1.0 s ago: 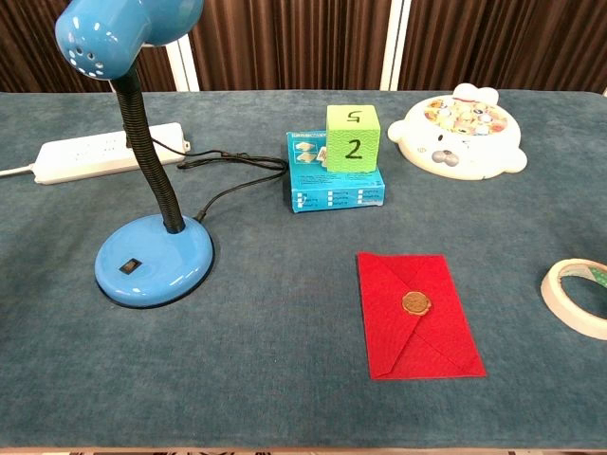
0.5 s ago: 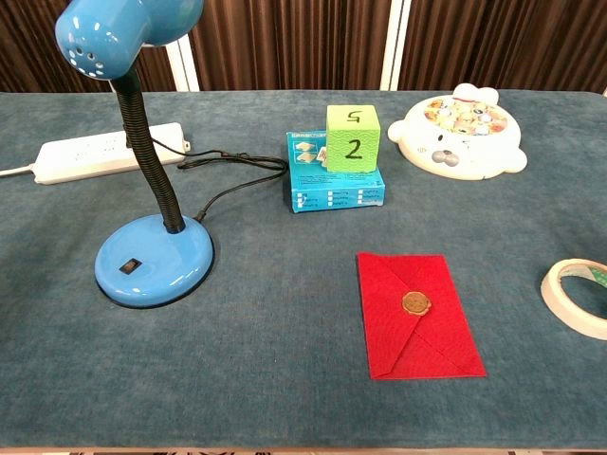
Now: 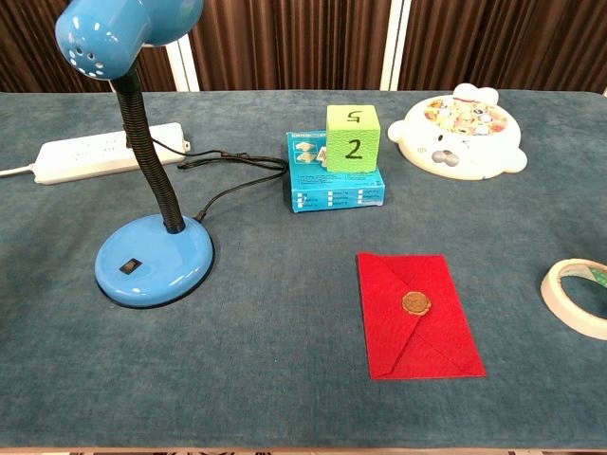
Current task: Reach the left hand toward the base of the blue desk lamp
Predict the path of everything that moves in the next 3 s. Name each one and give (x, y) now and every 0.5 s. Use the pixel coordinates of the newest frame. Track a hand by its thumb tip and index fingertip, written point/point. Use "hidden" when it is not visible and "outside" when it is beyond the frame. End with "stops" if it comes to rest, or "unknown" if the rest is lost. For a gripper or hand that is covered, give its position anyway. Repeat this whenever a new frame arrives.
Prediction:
left robot hand: outside outside (8, 253)/(53, 198) (46, 299)/(111, 238) (68, 314)/(134, 254) (70, 321)/(137, 263) (72, 325)/(138, 264)

